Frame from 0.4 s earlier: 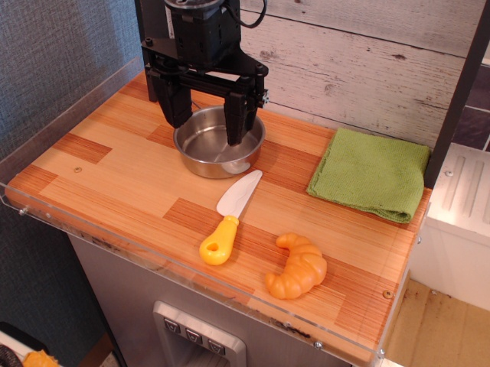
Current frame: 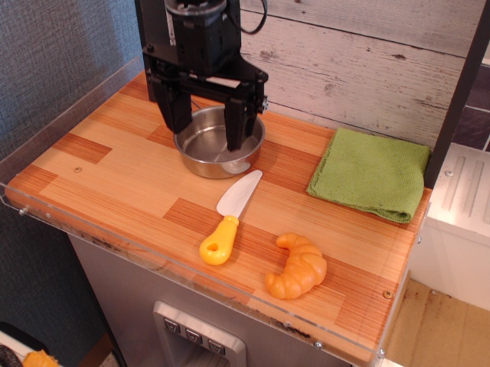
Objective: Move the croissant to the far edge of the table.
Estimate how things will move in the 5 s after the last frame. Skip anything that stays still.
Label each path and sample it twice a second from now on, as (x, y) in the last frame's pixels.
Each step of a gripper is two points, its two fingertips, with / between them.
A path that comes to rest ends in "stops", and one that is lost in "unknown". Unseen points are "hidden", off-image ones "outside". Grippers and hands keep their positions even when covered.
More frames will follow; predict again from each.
orange toy croissant: (299, 268) (299, 268) (299, 268) (301, 268) (308, 267) (315, 266) (258, 217) (185, 157) (122, 146) (96, 150) (96, 166)
black robot gripper: (178, 131)/(234, 150) (208, 172)/(266, 195) (239, 212)/(298, 239) (266, 246)/(326, 276) (284, 250)/(336, 278) (301, 254)/(346, 281) (248, 210)/(290, 231) (177, 154)/(217, 168) (114, 142)/(153, 154) (88, 147)/(125, 155) (89, 164)/(123, 170)

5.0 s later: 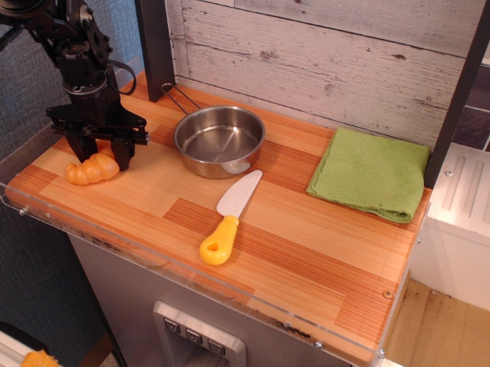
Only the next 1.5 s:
black robot gripper: (89, 164)/(123, 170) (114, 153)/(154, 162) (140, 142)/(185, 154) (166, 131)/(215, 147)

